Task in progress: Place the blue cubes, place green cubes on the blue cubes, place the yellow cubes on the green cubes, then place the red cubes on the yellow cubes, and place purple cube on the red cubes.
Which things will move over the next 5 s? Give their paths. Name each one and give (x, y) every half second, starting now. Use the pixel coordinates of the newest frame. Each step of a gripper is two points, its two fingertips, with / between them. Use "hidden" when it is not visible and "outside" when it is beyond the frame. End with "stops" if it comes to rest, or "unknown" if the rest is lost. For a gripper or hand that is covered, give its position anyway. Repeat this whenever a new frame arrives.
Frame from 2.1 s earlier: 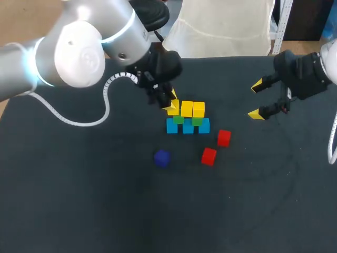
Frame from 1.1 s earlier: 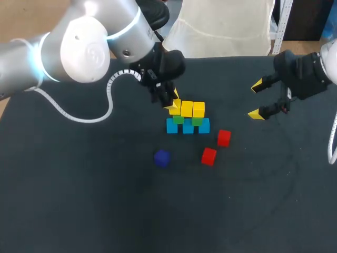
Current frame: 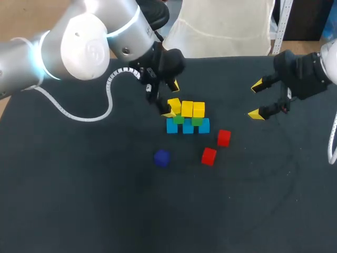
robot's left gripper: (176, 91)/(173, 114) (158, 89)/(157, 108) (157, 100)/(157, 101) (161, 98)/(161, 98) (167, 98)/(167, 98) (172, 98)/(172, 98) (174, 98)/(174, 98) (176, 98)/(176, 98) (158, 94)/(158, 94) (161, 102)/(161, 102) (166, 103)/(166, 103)

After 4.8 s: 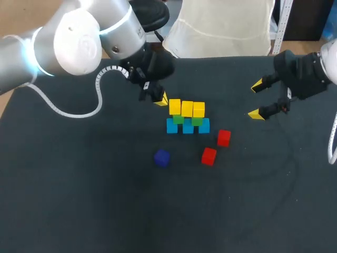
red cube: (224, 138) (224, 138) (224, 138) (224, 138) (224, 138) (224, 138) (224, 138) (224, 138) (224, 138) (227, 127) (230, 113)
robot's left gripper: (165, 103)/(165, 103) (167, 103)/(167, 103) (167, 102)/(167, 102) (159, 99)/(157, 107) (143, 97)/(138, 121) (137, 100)/(132, 125) stops
robot's right gripper: (251, 115)/(254, 91) (251, 115)/(254, 91) (251, 115)/(254, 91) (251, 115)/(254, 91) (251, 115)/(254, 91) (251, 115)/(254, 92) (236, 133)/(242, 108) (236, 144)/(241, 120) (230, 149)/(235, 125) (228, 147)/(231, 128) (230, 134)/(231, 126)

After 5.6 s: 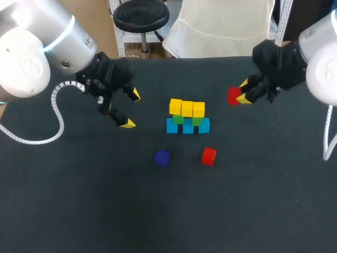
red cube: (235, 96) (211, 95) (200, 98) (195, 100) stops
robot's right gripper: (240, 100)/(242, 92) (217, 99)/(219, 91) (202, 100)/(203, 92) (201, 104)/(202, 96) (199, 105)/(201, 97) (199, 104)/(201, 97) (199, 104)/(201, 97) (199, 106)/(201, 96) (199, 106)/(201, 96) (197, 106)/(199, 95) (217, 109)/(223, 87)

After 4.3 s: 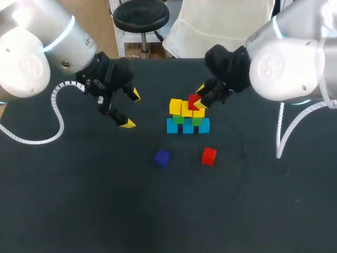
red cube: (209, 157) (209, 157) (209, 157) (209, 157) (209, 157) (209, 157) (209, 157) (209, 157) (205, 158) (190, 167) (174, 175)
robot's right gripper: (197, 105)/(199, 95) (205, 104)/(211, 84) (218, 129)/(226, 106) (214, 152)/(221, 126) (218, 146)/(226, 121) (215, 157)/(223, 132) (213, 168)/(221, 142) (211, 168)/(217, 146) (209, 161)/(211, 153) (197, 154)/(199, 145) (177, 171)/(177, 161)

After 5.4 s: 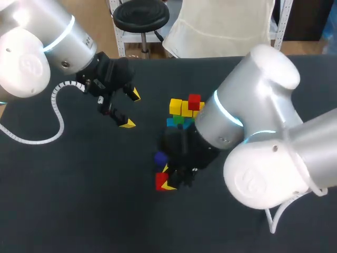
robot's left gripper: (137, 100)/(133, 124) (137, 100)/(133, 124) (137, 100)/(133, 124) (137, 100)/(133, 124) (137, 100)/(133, 124) (137, 100)/(133, 124) (140, 119)/(134, 144) (144, 145)/(136, 174) (157, 159)/(149, 189) (163, 165)/(157, 194) (165, 168)/(161, 197)
robot's right gripper: (166, 187)/(166, 177) (168, 185)/(168, 175) (169, 190)/(171, 166) (212, 174)/(216, 148) (252, 155)/(253, 131) (262, 153)/(263, 129) stops

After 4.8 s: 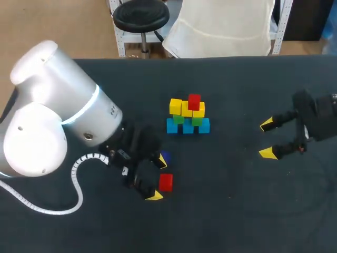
red cube: (166, 182) (166, 182) (166, 183) (163, 170) (157, 139) (151, 108) (160, 98) (171, 95) (179, 95) stops
robot's left gripper: (163, 167)/(159, 196) (166, 167)/(163, 196) (166, 173)/(165, 193) (166, 174)/(165, 184) (154, 144)/(154, 153) (149, 103)/(148, 112) (159, 91)/(159, 100) (170, 89)/(169, 97) (179, 91)/(177, 98) stops

